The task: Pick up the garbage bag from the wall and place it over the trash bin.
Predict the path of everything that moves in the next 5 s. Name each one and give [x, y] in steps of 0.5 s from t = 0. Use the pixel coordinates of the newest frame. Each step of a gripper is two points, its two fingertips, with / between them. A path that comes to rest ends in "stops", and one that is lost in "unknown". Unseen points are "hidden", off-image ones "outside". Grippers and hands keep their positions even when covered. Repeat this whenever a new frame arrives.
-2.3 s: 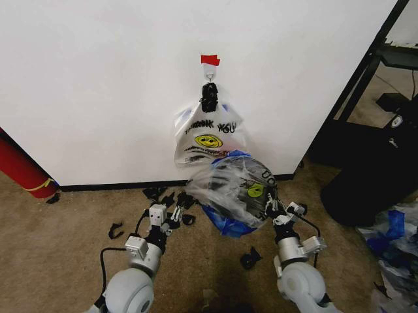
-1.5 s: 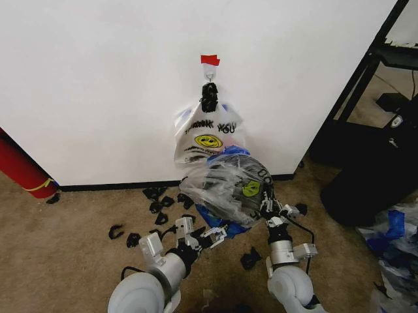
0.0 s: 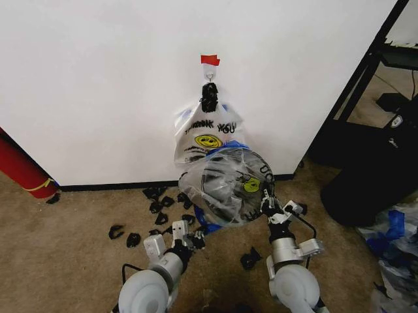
translucent smiley garbage bag with blue handles: [227, 187] [228, 191] [233, 195] [237, 210] [234, 225] [231, 234] [229, 240] [227, 244] [227, 244] [228, 239] [227, 240]
red trash bin with black rim: [234, 182] [234, 187] [237, 191] [238, 207] [234, 220] [232, 227] [230, 232] stops
robot's left gripper: [206, 226]/[206, 226] [190, 223]/[190, 223] [176, 225]/[189, 226] [149, 192]/[174, 195] [180, 174]/[197, 193] [195, 193]/[208, 217] [194, 187]/[210, 208] [184, 183]/[200, 202] [180, 174]/[197, 192] [192, 190]/[206, 212] [195, 190]/[203, 201]
robot's right gripper: [266, 184]/[266, 184] [265, 192]/[264, 192] [270, 188]/[270, 188] [269, 193]/[269, 193] [261, 211]/[261, 211] [261, 212]/[261, 212] [256, 212]/[256, 212] [254, 216]/[254, 216] stops

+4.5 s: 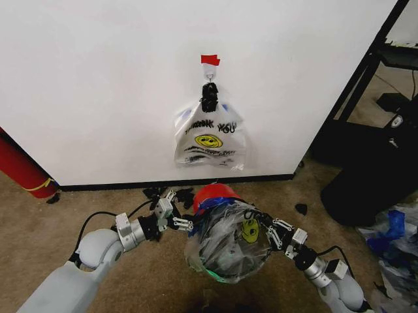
translucent smiley garbage bag with blue handles: [228, 239] [227, 240] [225, 242] [228, 229] [233, 212] [229, 201] [215, 209] [208, 212] [201, 216] stops
red trash bin with black rim: [229, 231] [228, 233] [225, 237] [228, 226] [233, 210] [229, 200] [216, 207] [210, 211] [203, 214] stops
robot's left gripper: [192, 190]/[206, 212] [195, 190]/[203, 201] [196, 186]/[196, 186] [192, 183]/[198, 192] [196, 181]/[213, 191] [225, 216]/[228, 218] [212, 213]/[213, 213] [209, 215]/[209, 215] [201, 211]/[201, 211] [202, 201]/[202, 202] [212, 197]/[212, 197]
robot's right gripper: [256, 213]/[256, 213] [254, 215]/[254, 215] [250, 218]/[250, 218] [257, 213]/[257, 213] [261, 204]/[261, 204] [258, 194]/[258, 194] [243, 199]/[243, 199] [236, 203]/[236, 203] stops

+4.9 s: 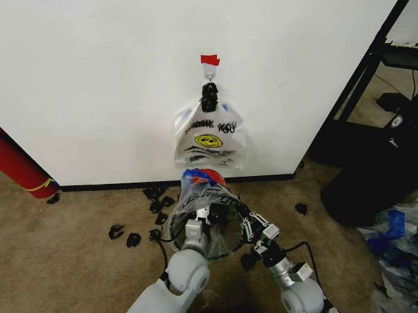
translucent smiley garbage bag with blue handles: [203, 217] [200, 218] [199, 218] [197, 218] [196, 217] [196, 214] [197, 211] [203, 210] [197, 213] [190, 213] [190, 215]
red trash bin with black rim: [206, 215] [202, 216] [201, 216] [200, 214] [199, 213] [199, 211] [200, 208] [204, 206] [199, 209] [192, 210] [192, 213]
robot's left gripper: [212, 199]/[212, 199] [204, 193]/[204, 193] [208, 209]/[208, 209] [213, 216]/[213, 216] [208, 210]/[209, 210] [205, 196]/[205, 196] [209, 209]/[209, 209] [215, 225]/[215, 225] [219, 218]/[219, 219] [209, 210]/[209, 210] [207, 198]/[207, 198]
robot's right gripper: [235, 203]/[235, 203] [231, 205]/[231, 206] [229, 205]/[229, 205] [229, 203]/[229, 203] [227, 205]/[227, 205] [225, 206]/[225, 206] [226, 200]/[226, 200] [231, 197]/[230, 197] [225, 200]/[225, 200] [219, 201]/[219, 201] [221, 199]/[221, 199]

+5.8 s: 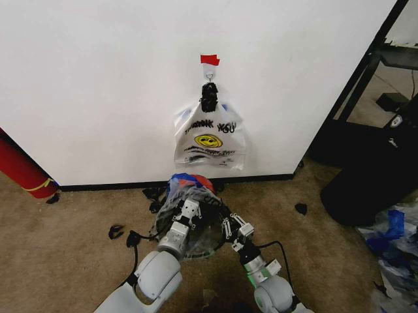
translucent smiley garbage bag with blue handles: [189, 218] [192, 221] [185, 215] [194, 210] [202, 205] [211, 200] [219, 205] [230, 220] [235, 229] [232, 233] [234, 219]
red trash bin with black rim: [191, 217] [194, 221] [186, 215] [195, 209] [204, 204] [212, 199] [220, 204] [229, 219] [232, 227] [229, 232] [232, 218]
robot's left gripper: [198, 194]/[198, 194] [190, 192]/[190, 192] [196, 196]/[196, 196] [189, 192]/[189, 192] [193, 199]/[193, 199] [207, 197]/[211, 199] [185, 175]/[206, 184] [185, 172]/[211, 187] [188, 173]/[210, 189] [183, 171]/[202, 187] [188, 174]/[207, 192]
robot's right gripper: [219, 203]/[219, 204] [215, 209]/[215, 209] [213, 203]/[212, 203] [208, 212]/[208, 212] [210, 209]/[210, 209] [238, 192]/[238, 192] [247, 197]/[247, 197] [258, 204]/[258, 204] [260, 205]/[260, 205] [256, 208]/[256, 208] [253, 206]/[253, 206]

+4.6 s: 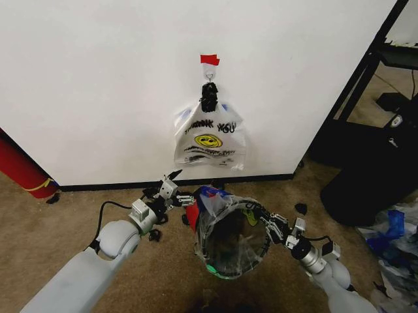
translucent smiley garbage bag with blue handles: [231, 233] [234, 215] [238, 197] [238, 188] [236, 186] [234, 187] [231, 189] [226, 193] [221, 212] [219, 223] [218, 228]
red trash bin with black rim: [228, 233] [233, 214] [237, 196] [237, 187] [234, 185] [230, 186] [229, 188] [226, 193] [222, 212] [220, 222] [219, 225]
robot's left gripper: [181, 171]/[201, 187] [189, 175]/[207, 194] [156, 171]/[179, 182] [179, 193]/[200, 209] [181, 194]/[202, 209] [171, 194]/[192, 208] [179, 194]/[198, 212] [180, 204]/[191, 231] [169, 210]/[176, 239] [171, 208]/[179, 237] [170, 207]/[178, 235]
robot's right gripper: [255, 209]/[255, 209] [253, 203]/[253, 203] [265, 192]/[265, 192] [270, 185]/[270, 185] [266, 184]/[266, 184] [262, 185]/[262, 185] [258, 190]/[258, 190] [253, 192]/[253, 192] [249, 206]/[249, 206] [243, 213]/[243, 213] [244, 216]/[244, 216]

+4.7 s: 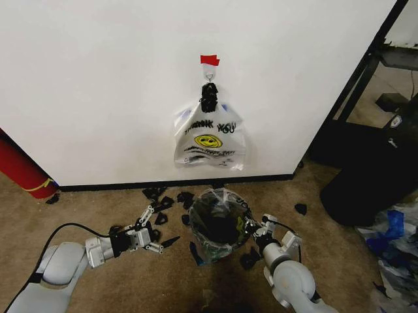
robot's left gripper: [170, 207]/[178, 236] [171, 206]/[178, 235] [171, 207]/[178, 235] [171, 207]/[179, 236] [170, 178]/[191, 198] [197, 183]/[216, 205] [230, 174]/[242, 200] [248, 173]/[259, 197] [248, 175]/[258, 198] [250, 173]/[261, 196] [225, 139]/[247, 157]
robot's right gripper: [243, 215]/[243, 215] [245, 215]/[243, 214] [252, 218]/[242, 214] [260, 220]/[242, 213] [264, 219]/[246, 212] [259, 220]/[241, 213] [257, 220]/[239, 214] [256, 221]/[238, 214] [257, 220]/[239, 214] [257, 217]/[238, 211] [259, 204]/[244, 217]

